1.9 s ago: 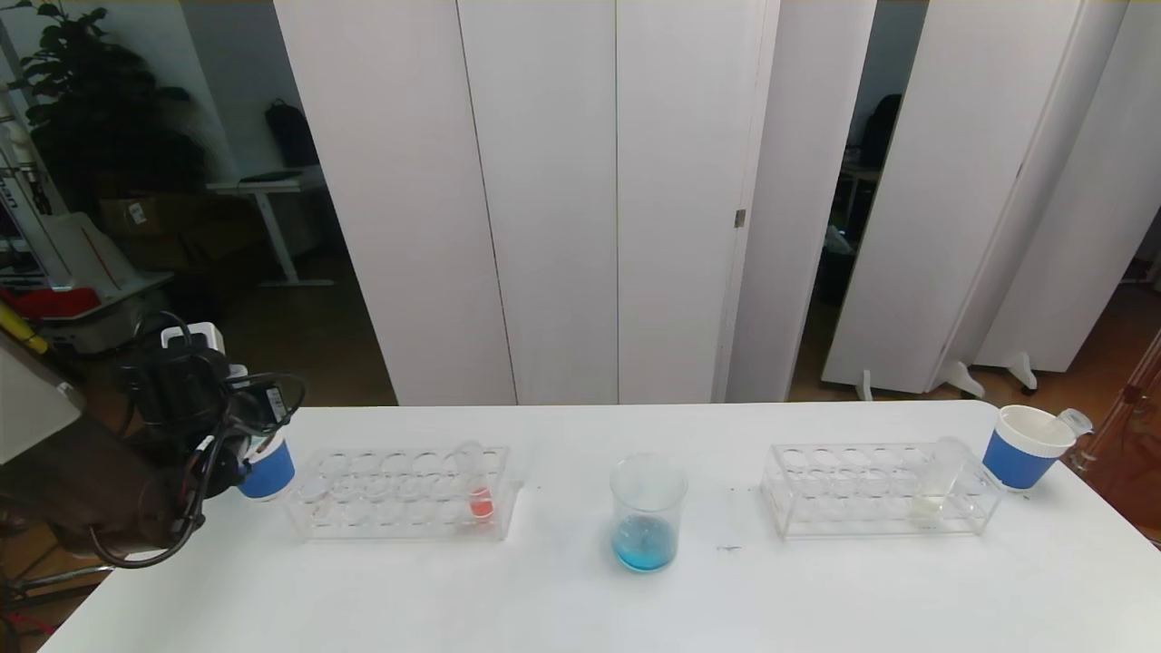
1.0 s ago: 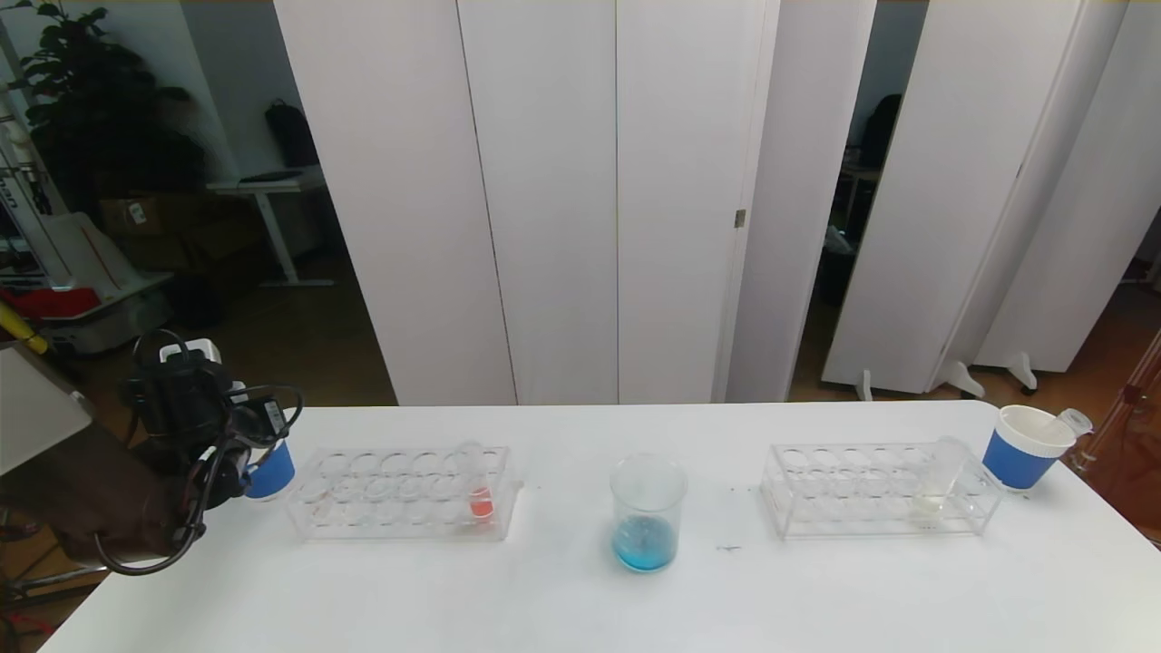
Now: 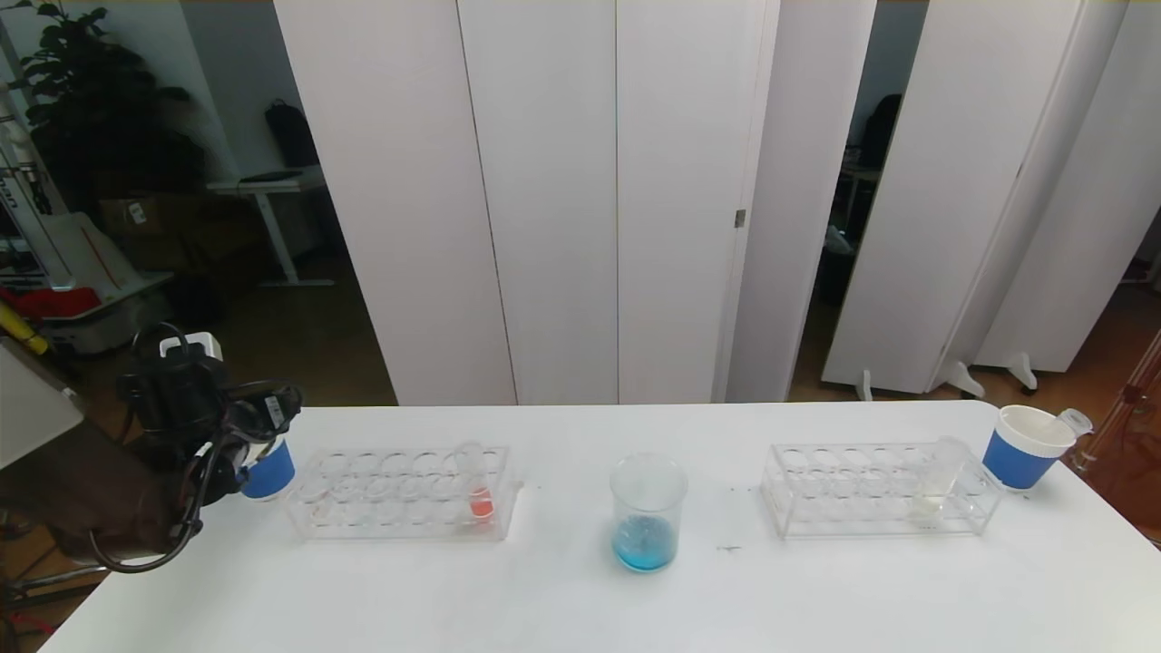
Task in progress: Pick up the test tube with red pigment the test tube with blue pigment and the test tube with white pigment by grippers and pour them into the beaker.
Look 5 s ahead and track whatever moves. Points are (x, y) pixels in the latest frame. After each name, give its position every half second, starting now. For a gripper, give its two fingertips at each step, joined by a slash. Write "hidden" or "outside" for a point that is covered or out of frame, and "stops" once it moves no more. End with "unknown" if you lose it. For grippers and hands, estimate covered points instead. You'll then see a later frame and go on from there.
robot's left gripper: (191, 411)/(283, 388) (187, 387)/(284, 367) (158, 359)/(270, 340) (68, 392)/(213, 375) outside/(68, 482) outside outside outside stops

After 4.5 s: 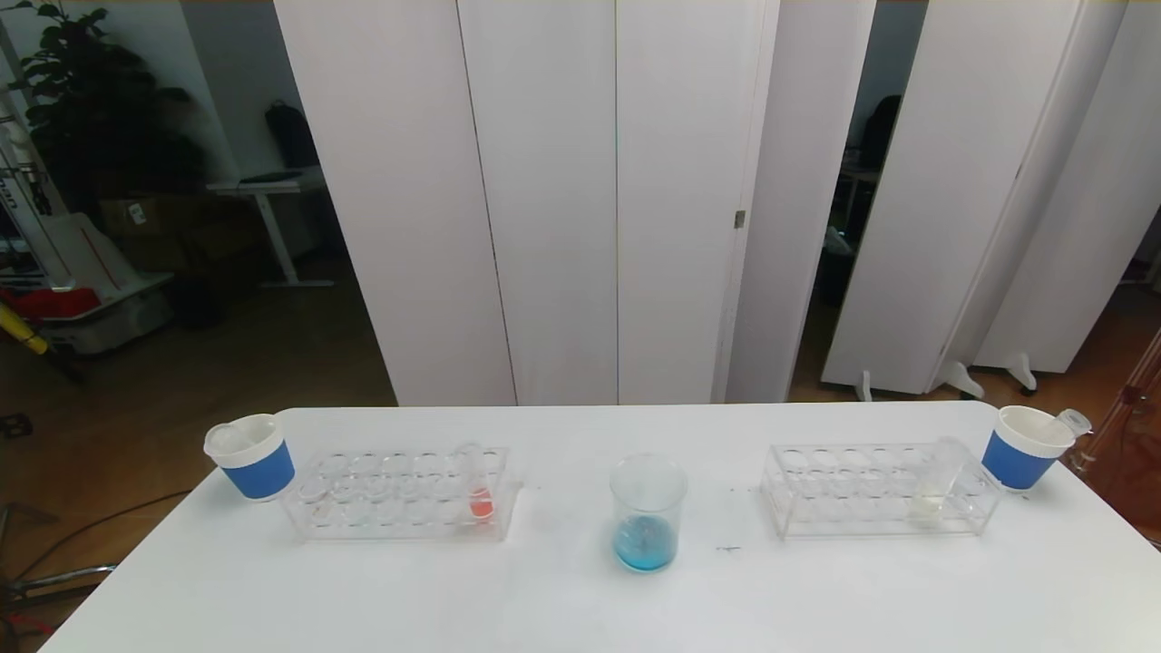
robot's left gripper: outside outside outside outside outside outside outside outside (16, 334)/(159, 340) (210, 361)/(324, 368) (308, 421)/(404, 432)

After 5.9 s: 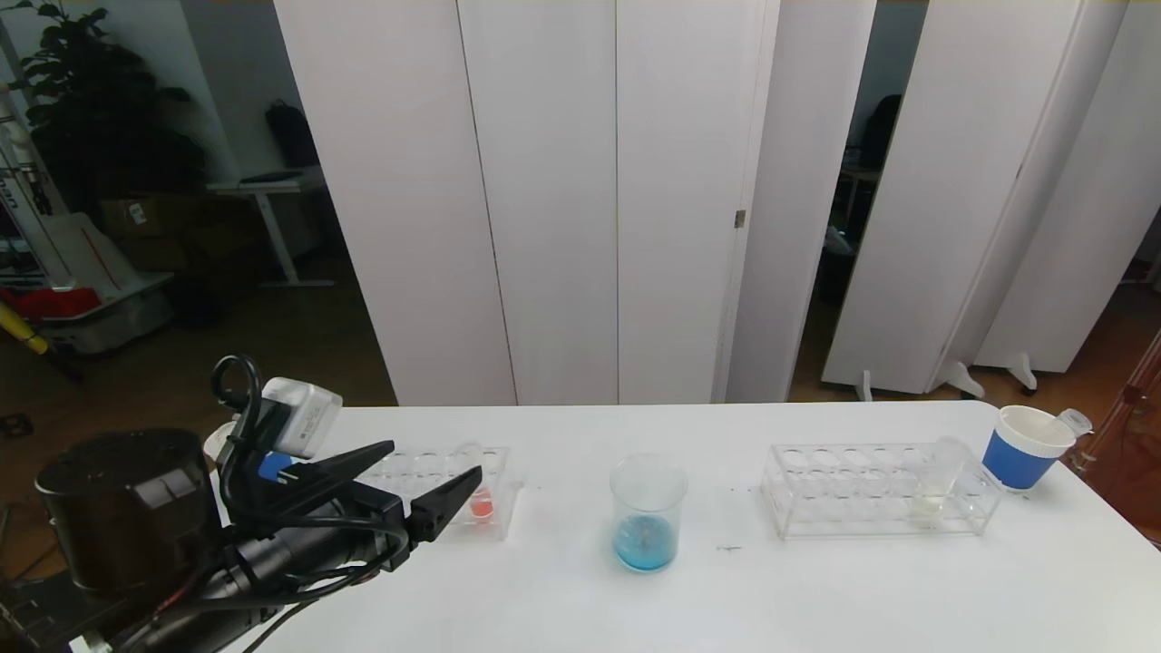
robot's left gripper: (394, 444)/(477, 467) (415, 441)/(495, 461) (428, 445)/(507, 461) (425, 457)/(505, 465) (430, 460)/(509, 463) (436, 456)/(516, 456) (435, 454)/(515, 452) (434, 452)/(513, 449) (462, 449)/(482, 448) stops

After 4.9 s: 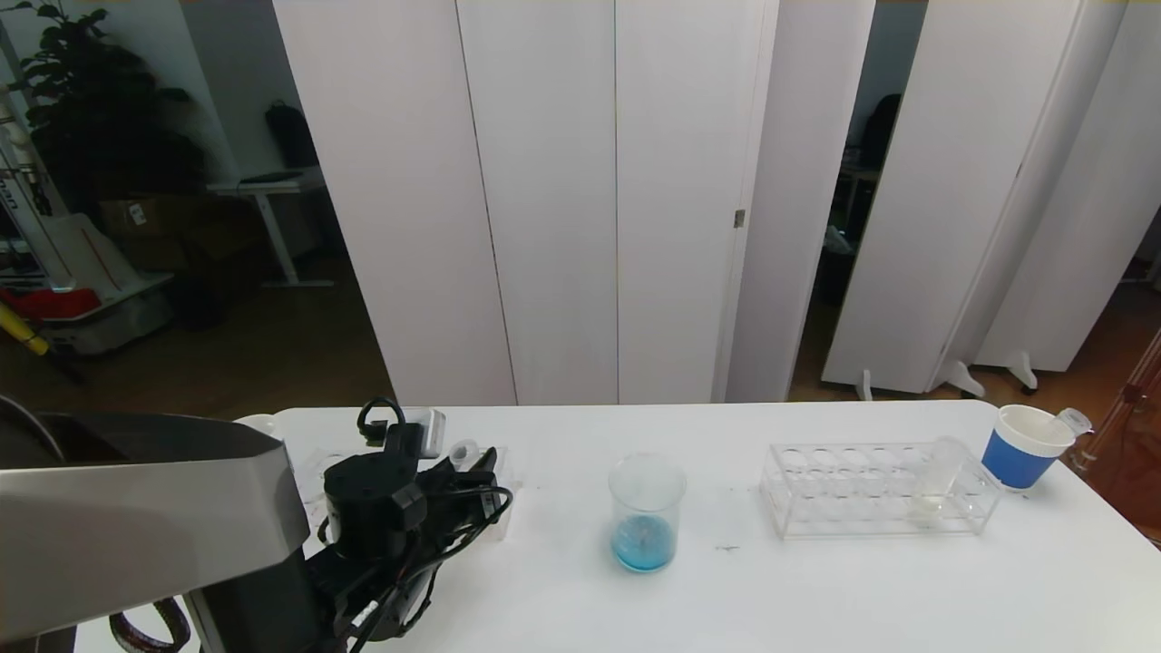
test tube with red pigment: (473, 484) (472, 472) (464, 441) (458, 404) (467, 354) (511, 352) (552, 372) (580, 384) (606, 393) (622, 403) (617, 399)
robot's left gripper: (460, 448)/(485, 447) (459, 433)/(484, 433) (451, 399)/(477, 400) (446, 362)/(473, 365) (464, 307)/(492, 313) (520, 303)/(543, 315) (567, 330)/(587, 350) (596, 348)/(612, 373) (629, 366)/(641, 396) (646, 377)/(654, 408) (640, 371)/(648, 401)

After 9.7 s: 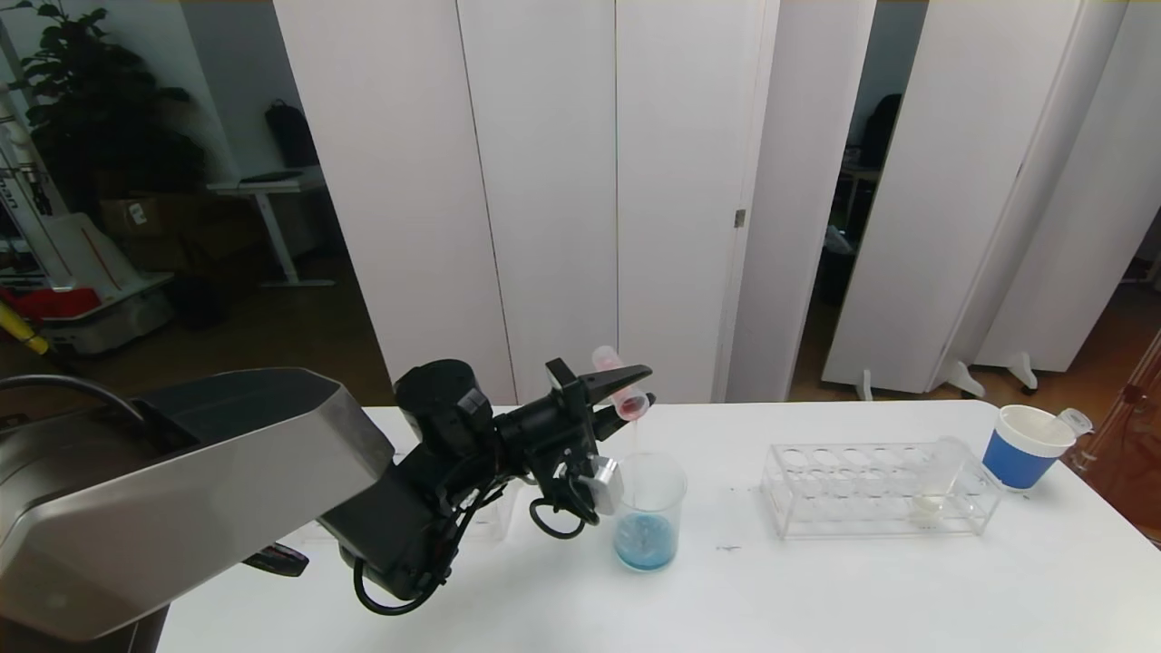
test tube with red pigment: (620, 383) (616, 381) (615, 378) (615, 376) (614, 375) (606, 371) (583, 361) (575, 386) (566, 394) (541, 381) (502, 391)
robot's left gripper: (644, 366)/(648, 389) (642, 365)/(645, 388) (642, 362)/(645, 385) (641, 359)/(644, 382) (641, 359)/(644, 382) (635, 354)/(640, 379) (604, 330)/(612, 358) (595, 348)/(602, 379) (590, 365)/(594, 398) (578, 342)/(584, 378) (537, 364)/(541, 403)

